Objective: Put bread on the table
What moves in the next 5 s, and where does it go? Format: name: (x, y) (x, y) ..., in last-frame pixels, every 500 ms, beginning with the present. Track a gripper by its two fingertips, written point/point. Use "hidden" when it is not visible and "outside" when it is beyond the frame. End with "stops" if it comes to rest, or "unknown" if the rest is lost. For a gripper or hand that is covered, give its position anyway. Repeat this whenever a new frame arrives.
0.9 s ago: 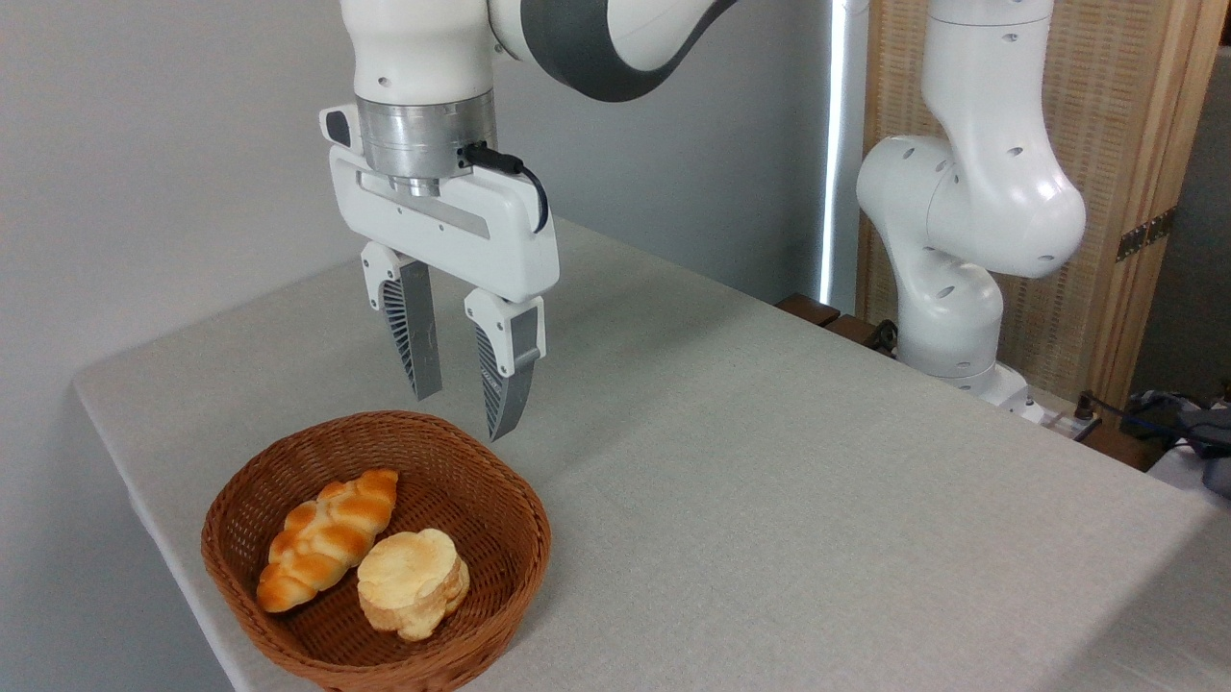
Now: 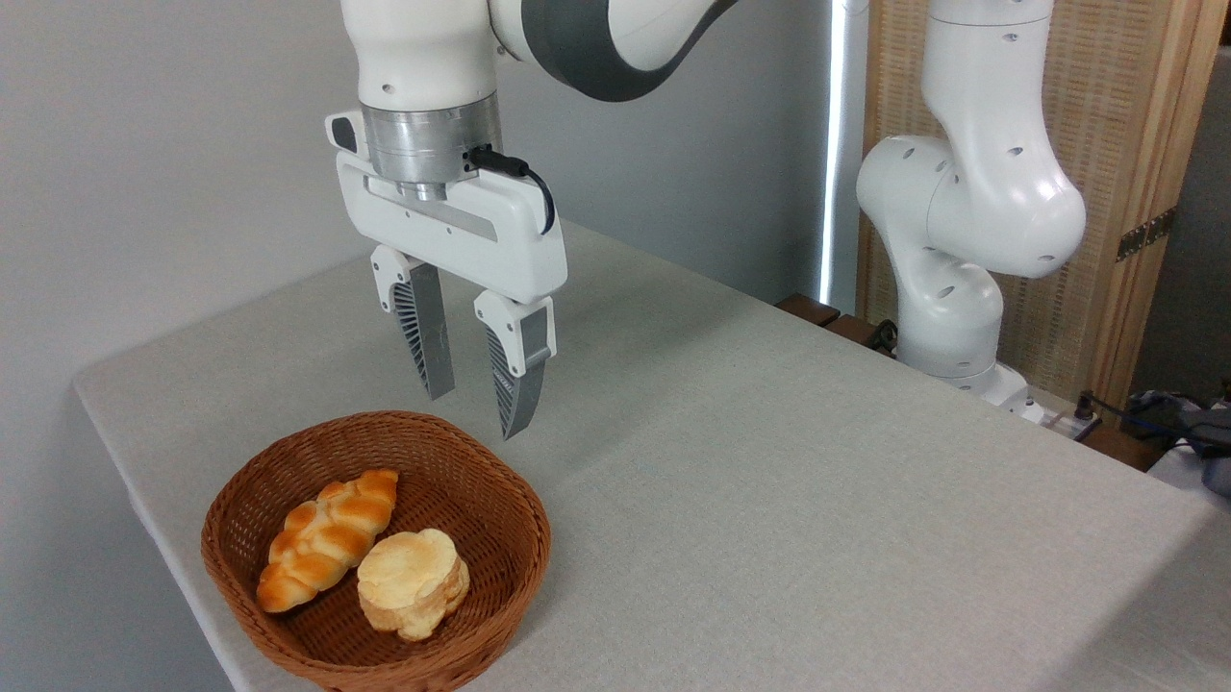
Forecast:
round pale bread bun: (412, 582) (412, 582) (412, 582) (412, 582) (412, 582) (410, 582) (406, 577) (410, 581) (399, 556) (433, 498) (560, 440)
robot gripper: (439, 396)/(512, 438) (439, 396)/(512, 438) (440, 400)/(512, 442) (408, 429)/(465, 482) (385, 531)/(439, 584) (387, 552)/(439, 609) (385, 546)/(435, 602) (390, 552)/(431, 602) (382, 525)/(416, 572) (413, 467)/(448, 504) (541, 417)/(573, 446)

